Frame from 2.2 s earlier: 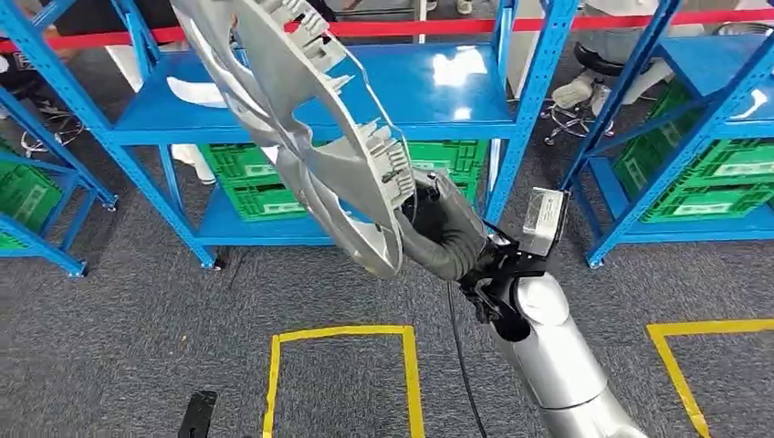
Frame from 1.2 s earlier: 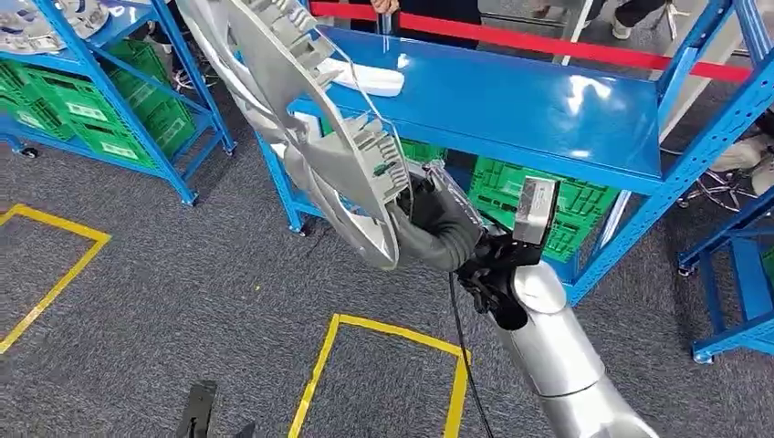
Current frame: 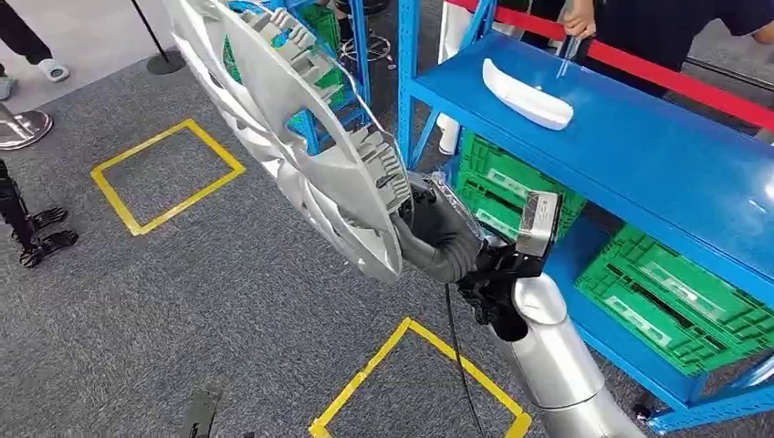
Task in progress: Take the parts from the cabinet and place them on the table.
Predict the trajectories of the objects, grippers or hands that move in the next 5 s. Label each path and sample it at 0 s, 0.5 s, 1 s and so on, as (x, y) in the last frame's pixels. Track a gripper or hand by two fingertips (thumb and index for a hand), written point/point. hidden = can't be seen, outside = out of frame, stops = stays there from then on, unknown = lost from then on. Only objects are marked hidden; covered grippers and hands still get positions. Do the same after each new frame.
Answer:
silver plastic hubcap: (288, 128) (266, 128) (245, 128) (253, 130) (269, 128) (282, 138) (276, 139) (282, 136) (290, 129) stops
right gripper: (370, 206)/(395, 173) (360, 208)/(386, 176) (350, 210)/(376, 178) (355, 210)/(381, 178) (363, 206)/(389, 175) (372, 209)/(397, 178) (366, 212)/(391, 181) (373, 211)/(398, 179) (375, 206)/(400, 174) stops

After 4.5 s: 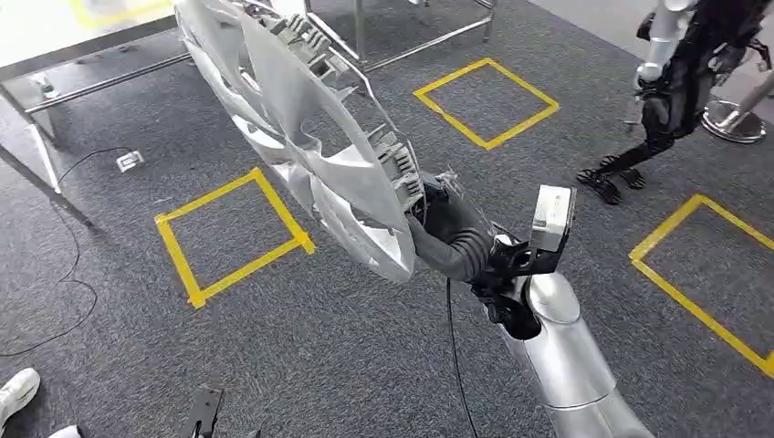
silver plastic hubcap: (298, 131) (293, 130) (296, 126) (298, 121) (301, 126) (304, 128) (307, 129) (310, 130) (312, 129) (318, 133) (325, 140)
human hand: outside outside outside (66, 111)/(46, 122) (128, 81)/(109, 92) (132, 82)/(112, 93) (135, 83)/(116, 95) (138, 84)/(119, 96) (140, 85)/(121, 96) (120, 106)/(100, 118) (95, 133)/(74, 146)

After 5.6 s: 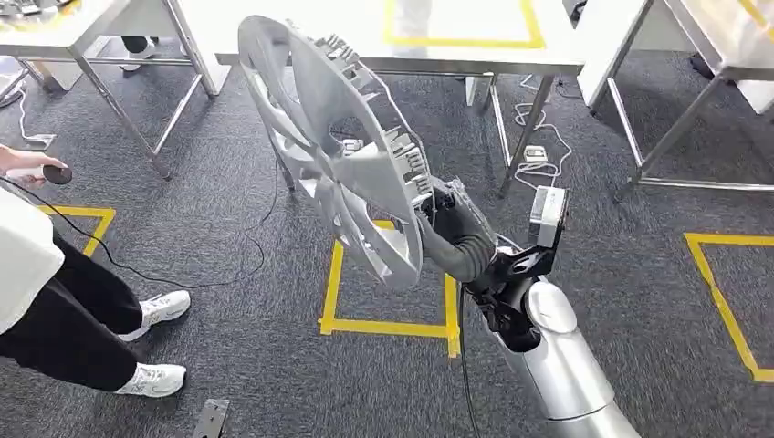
silver plastic hubcap: (334, 148) (332, 146) (332, 140) (335, 128) (339, 116) (343, 113) (347, 112) (358, 111) (375, 106) (409, 91) (459, 76)
left gripper: (218, 402)/(262, 436) (216, 399)/(262, 436) (215, 395)/(261, 436) (216, 389)/(261, 433) stops
right gripper: (397, 206)/(418, 179) (394, 203)/(416, 176) (393, 197)/(416, 171) (397, 188)/(421, 161) (401, 179)/(425, 152) (403, 173)/(426, 147) (404, 168)/(426, 142) (409, 165)/(432, 140) (417, 158)/(441, 132) (440, 140)/(465, 116) (479, 122)/(504, 104)
human hand: (65, 166)/(42, 180) (77, 188)/(51, 203) (86, 200)/(58, 216) (92, 198)/(65, 214) (98, 196)/(71, 212) (99, 196)/(72, 212) (99, 196)/(70, 213) stops

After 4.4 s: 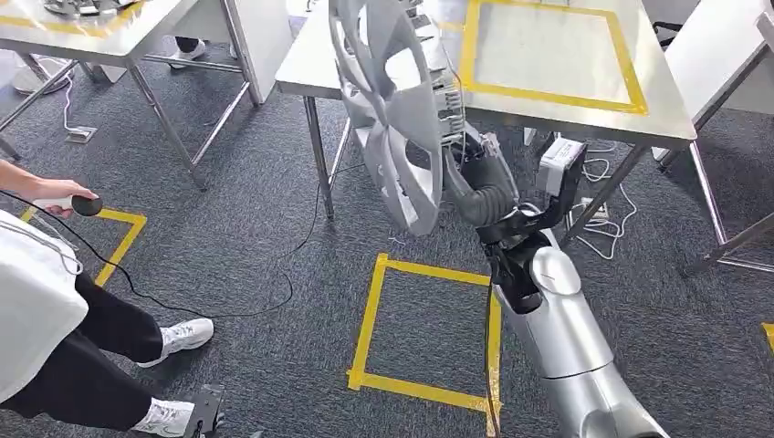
silver plastic hubcap: (393, 97) (473, 68) (405, 109) (331, 136) (295, 159) (290, 163) (288, 170) (294, 181) (289, 176) (291, 183) (291, 174)
right gripper: (428, 146)/(452, 121) (489, 114)/(514, 97) (443, 157)/(466, 132) (431, 215)/(440, 177) (402, 236)/(412, 198) (396, 241)/(408, 203) (392, 246)/(404, 208) stops
human hand: (97, 196)/(69, 213) (94, 198)/(66, 214) (92, 201)/(63, 215) (97, 201)/(68, 215) (97, 200)/(68, 215) (96, 201)/(66, 217) (94, 206)/(64, 221) (84, 225)/(55, 241) (63, 247)/(31, 265) (56, 262)/(23, 282) (42, 279)/(8, 300)

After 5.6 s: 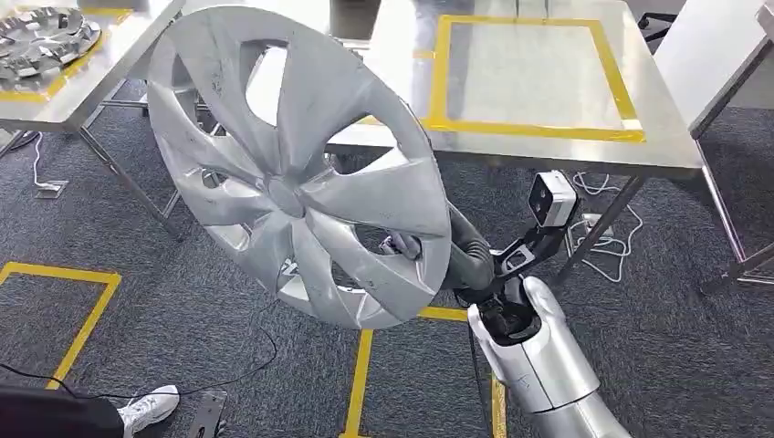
silver plastic hubcap: (299, 167) (307, 160) (350, 126) (351, 128) (349, 127) (351, 127) (355, 128) (360, 129) (362, 124) stops
right gripper: (397, 241)/(408, 203) (403, 233)/(414, 196) (433, 202)/(444, 167) (431, 202)/(442, 167) (428, 199)/(439, 164) (429, 199)/(440, 164) (433, 199)/(444, 164) (437, 200)/(448, 164) (439, 197)/(450, 162) stops

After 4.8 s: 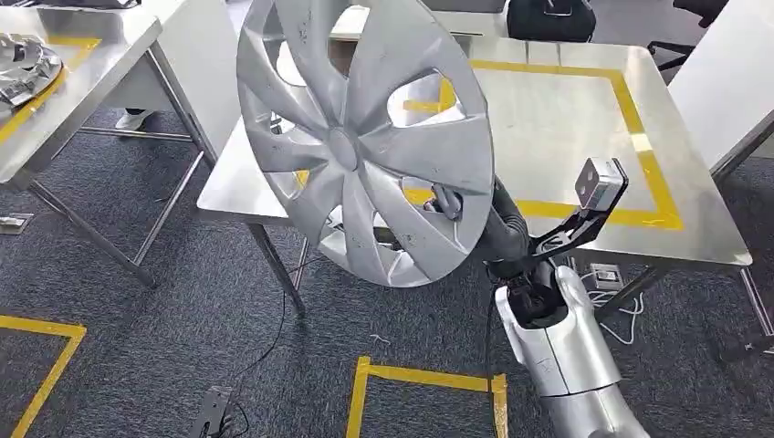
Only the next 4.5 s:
silver plastic hubcap: (364, 125) (367, 125) (370, 124) (371, 121) (369, 123) (369, 120) (370, 122) (374, 122) (385, 108) (394, 97)
right gripper: (443, 198)/(453, 163) (444, 199)/(455, 164) (445, 199)/(456, 164) (445, 197)/(456, 162) (446, 198)/(457, 163) (444, 195)/(455, 160) (444, 197)/(455, 162) (443, 194)/(455, 160) (437, 174)/(455, 144) (433, 157)/(456, 131)

